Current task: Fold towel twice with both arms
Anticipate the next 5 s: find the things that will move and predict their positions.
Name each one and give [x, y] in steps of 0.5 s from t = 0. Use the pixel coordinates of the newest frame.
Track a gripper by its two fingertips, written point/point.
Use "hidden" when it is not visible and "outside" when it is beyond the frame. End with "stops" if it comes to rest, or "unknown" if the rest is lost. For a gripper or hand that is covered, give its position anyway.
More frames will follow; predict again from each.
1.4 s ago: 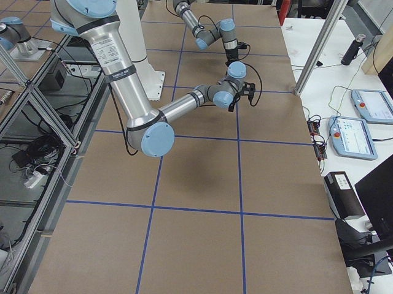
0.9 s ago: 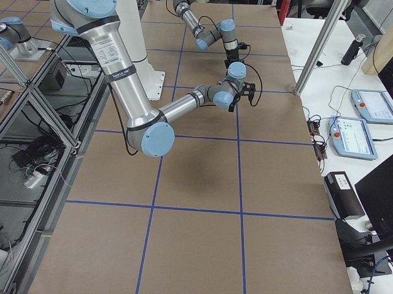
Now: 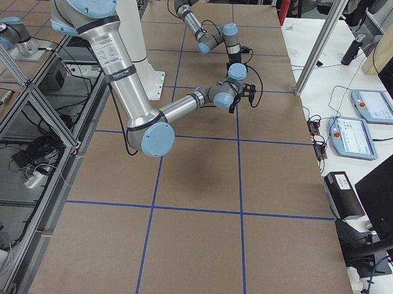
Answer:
robot's left gripper: [233, 77]/[243, 79] [235, 79]/[245, 81] [239, 77]/[250, 79] [248, 68]/[258, 69] [254, 48]/[261, 53] [251, 28]/[253, 35] [248, 13]/[247, 20] [238, 3]/[235, 10] [230, 3]/[228, 9] outside/[223, 1] outside
robot's right gripper: [233, 97]/[231, 111] [233, 97]/[231, 111] [234, 97]/[232, 111] [238, 98]/[237, 112] [247, 112]/[248, 126] [257, 128]/[262, 142] [261, 136]/[267, 152] [257, 159]/[264, 175] [249, 166]/[253, 184] [236, 172]/[237, 193] [231, 182]/[231, 203]

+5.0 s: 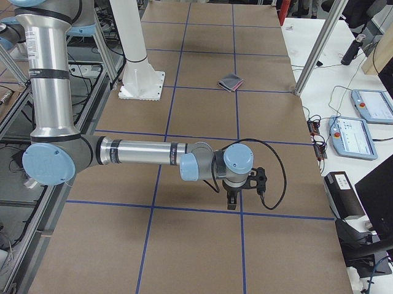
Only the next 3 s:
robot's right gripper: [231, 181]/[231, 203] [228, 186]/[228, 207] [226, 186]/[225, 208] [223, 185]/[222, 207] [218, 184]/[217, 206] stops

